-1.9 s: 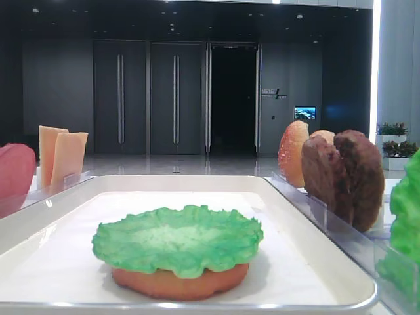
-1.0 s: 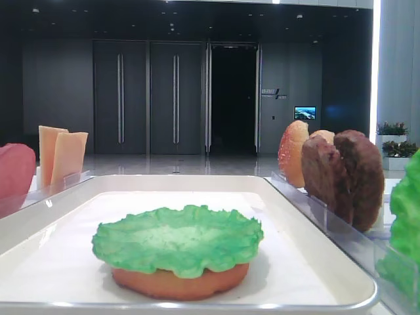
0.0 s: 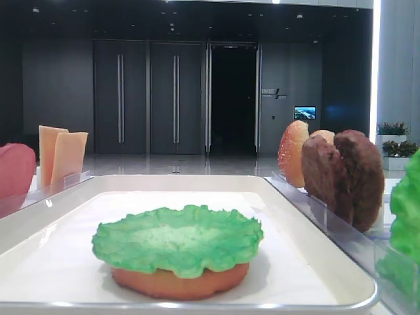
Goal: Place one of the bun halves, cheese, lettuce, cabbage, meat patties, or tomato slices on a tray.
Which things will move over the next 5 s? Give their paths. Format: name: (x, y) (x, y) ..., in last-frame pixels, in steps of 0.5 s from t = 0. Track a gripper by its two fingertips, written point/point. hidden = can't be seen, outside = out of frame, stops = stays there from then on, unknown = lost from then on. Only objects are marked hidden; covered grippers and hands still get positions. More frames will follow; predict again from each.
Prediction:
robot's left gripper: outside outside outside outside outside outside outside outside/(11, 107) outside/(32, 132) outside/(42, 159) outside/(42, 165)

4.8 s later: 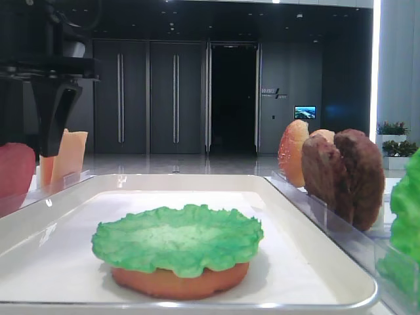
red tomato slice: (10, 181) (10, 181) (10, 181) (10, 181) (8, 175) (10, 154) (22, 127) (34, 99) (68, 81) (122, 90) (154, 113)
robot's left gripper: outside/(42, 165) outside/(39, 180) outside/(21, 182) outside/(6, 181) outside/(0, 177) outside (10, 111)/(16, 111) (8, 82)/(14, 82) (59, 72)/(66, 71) (113, 77)/(120, 74) (143, 102)/(150, 99)

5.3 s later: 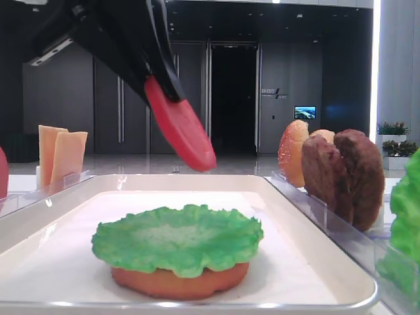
red tomato slice: (180, 123) (200, 150) (207, 177) (211, 192) (203, 206) (189, 225) (184, 232) stops
robot's left gripper: (169, 114)/(176, 110) (191, 138)/(198, 133) (204, 167)/(211, 162) (204, 185)/(211, 180) (194, 191)/(219, 175) (150, 179)/(223, 133) (97, 153)/(171, 116) (4, 101)/(76, 82) outside/(59, 37) outside/(62, 29) outside/(24, 38)

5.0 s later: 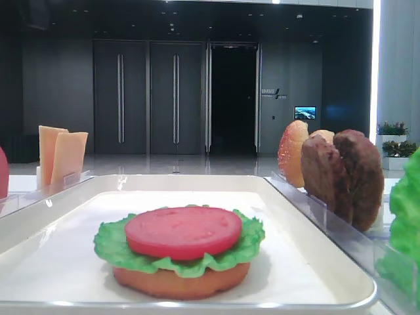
robot's left gripper: outside/(27, 39) outside outside outside outside outside outside outside outside outside outside

